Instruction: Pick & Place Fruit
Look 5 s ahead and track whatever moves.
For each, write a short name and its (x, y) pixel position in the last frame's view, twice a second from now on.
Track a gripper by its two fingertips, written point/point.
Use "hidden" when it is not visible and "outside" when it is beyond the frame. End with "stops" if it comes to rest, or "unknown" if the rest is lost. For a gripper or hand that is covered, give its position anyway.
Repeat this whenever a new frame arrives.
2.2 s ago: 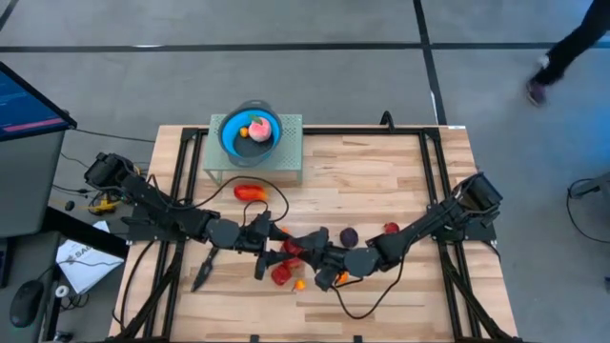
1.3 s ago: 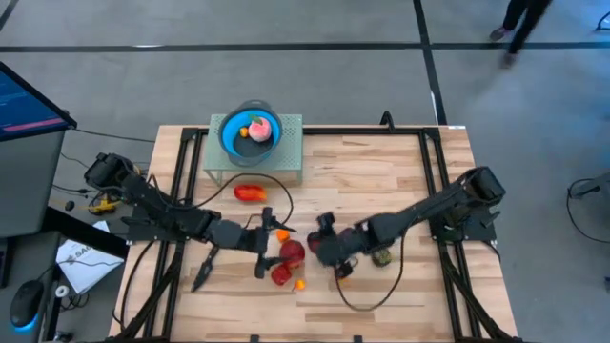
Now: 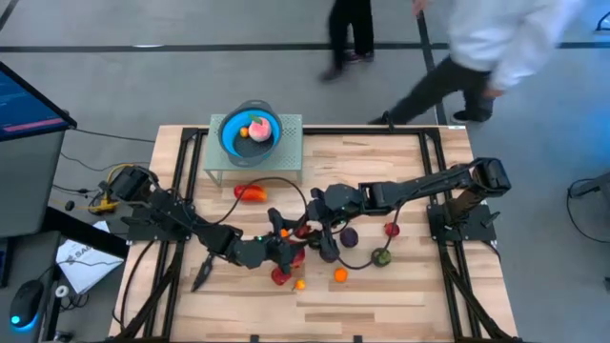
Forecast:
small dark red fruit: (301, 231) (300, 232) (295, 229) (254, 156) (238, 123) hidden hidden (259, 147) stops
robot's left gripper: (307, 223)/(309, 241) (307, 224)/(309, 237) (300, 221)/(304, 234) (243, 131)/(257, 141) (233, 112)/(246, 119) (232, 117)/(244, 123) (230, 115)/(246, 124) (256, 169)/(259, 185) (272, 252)/(271, 271) (279, 281)/(270, 304) (299, 263)/(292, 286)
robot's right gripper: (299, 238)/(296, 224) (299, 239)/(296, 225) (317, 235)/(315, 214) (320, 236)/(323, 215) (317, 239)/(319, 218) (316, 239)/(318, 218) (316, 240)/(318, 218) (323, 239)/(326, 218) (325, 240)/(329, 219) (324, 239)/(328, 219) (326, 245)/(329, 225)

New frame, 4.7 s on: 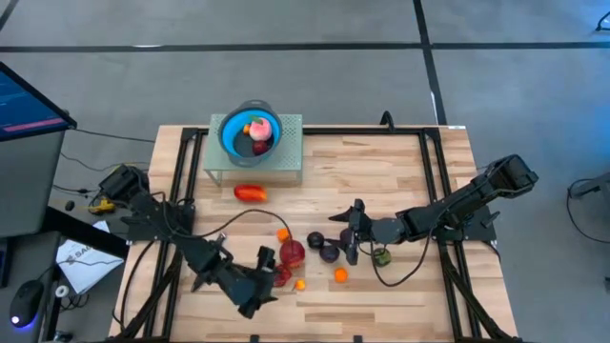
large red pomegranate: (292, 253) (292, 253) (292, 253) (292, 252) (292, 249) (292, 247) (293, 246) (290, 248) (291, 239) (261, 178) (243, 141)
robot's left gripper: (286, 274)/(279, 296) (298, 260)/(290, 282) (299, 262)/(292, 283) (302, 254)/(297, 273) (304, 237)/(300, 258) (298, 232)/(295, 254) (294, 235)/(298, 258) (291, 236)/(296, 257) (291, 225)/(297, 246) (257, 161)/(273, 184) (228, 118)/(249, 133)

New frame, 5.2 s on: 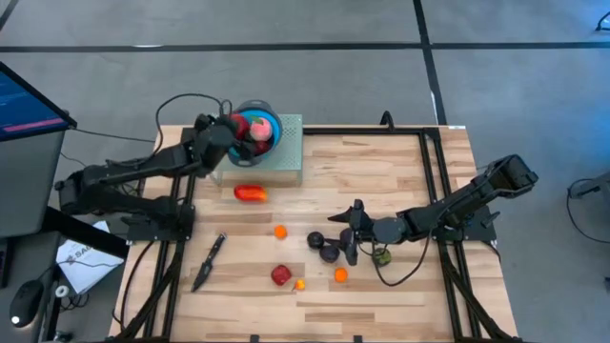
large red pomegranate: (235, 127) (238, 133) (241, 140) stops
dark purple passion fruit: (349, 237) (349, 237) (349, 237) (349, 237) (341, 241) (330, 242) (310, 213) (286, 171) (267, 147) (249, 123) (244, 119)
robot's left gripper: (228, 116)/(249, 129) (225, 112)/(247, 124) (240, 126)/(258, 145) (272, 207)/(279, 231) (275, 215)/(283, 238) (274, 215)/(281, 237) (259, 224)/(265, 244) (253, 222)/(260, 239) (252, 218)/(260, 234) stops
robot's right gripper: (323, 239)/(327, 220) (323, 239)/(327, 219) (338, 238)/(342, 219) (353, 250)/(354, 231) (344, 250)/(344, 232) (329, 253)/(328, 235) (327, 242)/(327, 225) (278, 159)/(282, 139) (248, 124)/(254, 108) (247, 131)/(253, 113) (246, 128)/(253, 107)

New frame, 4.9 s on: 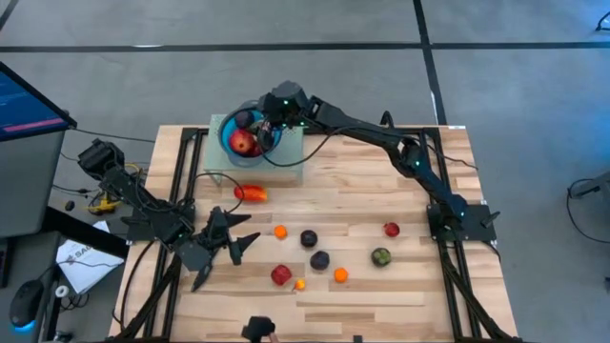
round black fruit: (309, 238) (309, 238) (309, 238) (309, 238) (309, 238) (308, 238) (305, 237) (304, 237) (283, 202) (248, 145) (250, 139)
robot's left gripper: (252, 217)/(260, 233) (253, 215)/(262, 233) (257, 219)/(264, 241) (268, 234)/(270, 256) (300, 233)/(300, 253) (312, 231)/(310, 251) (307, 228)/(307, 248) (304, 229)/(305, 246) (299, 201)/(303, 220) (236, 132)/(249, 143) (251, 133)/(265, 144)
robot's right gripper: (245, 129)/(252, 109) (272, 151)/(272, 128) (320, 219)/(315, 197) (349, 239)/(351, 218) (342, 260)/(343, 242) (337, 262)/(339, 244) (335, 263)/(337, 245) (335, 263)/(337, 245) (335, 261)/(337, 243) (331, 256)/(334, 238) (331, 255)/(334, 238)

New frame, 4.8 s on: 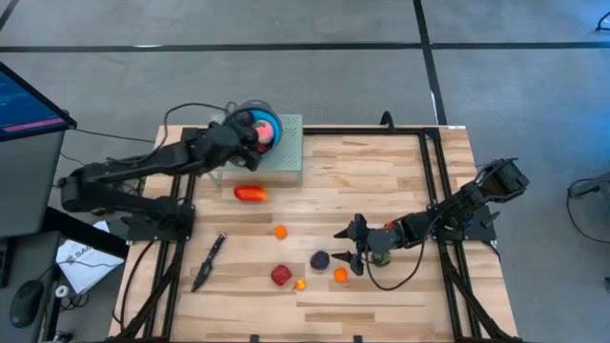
round black fruit: (249, 137) (252, 143) (255, 147) stops
red and yellow apple: (280, 274) (280, 274) (280, 274) (280, 274) (280, 274) (280, 274) (278, 274) (281, 269) (289, 255) (287, 240) (285, 235)
robot's left gripper: (244, 132)/(258, 142) (255, 132)/(269, 143) (250, 124)/(267, 137) (264, 171)/(271, 193) (287, 267)/(277, 288) (293, 270)/(281, 293) (292, 268)/(279, 289) (289, 268)/(279, 285) (295, 255)/(293, 274) (292, 227)/(295, 246) (292, 226)/(294, 245)
robot's right gripper: (331, 255)/(334, 238) (331, 255)/(334, 238) (331, 255)/(334, 238) (329, 251)/(332, 234) (328, 249)/(331, 232) (327, 249)/(330, 232) (327, 249)/(331, 232) (327, 249)/(331, 232) (325, 246)/(327, 229) (303, 255)/(299, 232) (293, 253)/(280, 234)

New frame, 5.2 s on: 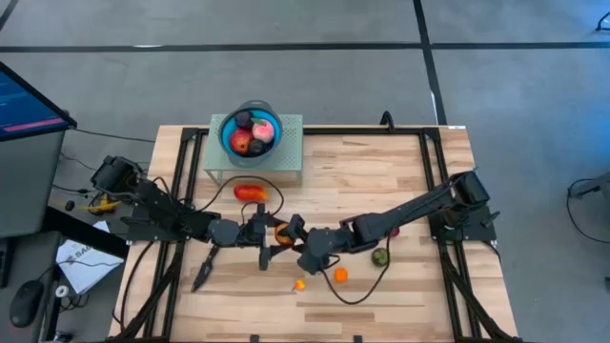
red and yellow apple: (285, 234) (286, 236) (286, 239) (286, 246) (286, 245) (285, 246) (286, 248) (286, 250) (284, 220) (282, 182) (280, 144)
robot's left gripper: (292, 226)/(294, 246) (292, 228)/(294, 246) (292, 231)/(293, 249) (293, 240)/(291, 258) (293, 240)/(291, 258) (292, 240)/(291, 257) (293, 241)/(291, 259) (293, 243)/(290, 261) (295, 238)/(292, 260) (279, 213)/(278, 236) (256, 208)/(258, 232)
robot's right gripper: (291, 248)/(278, 233) (302, 251)/(291, 236) (303, 251)/(291, 235) (297, 256)/(283, 240) (295, 263)/(276, 248) (294, 257)/(279, 245) (293, 251)/(280, 239) (291, 252)/(279, 242) (293, 256)/(283, 247) (306, 245)/(299, 232) (280, 152)/(283, 135)

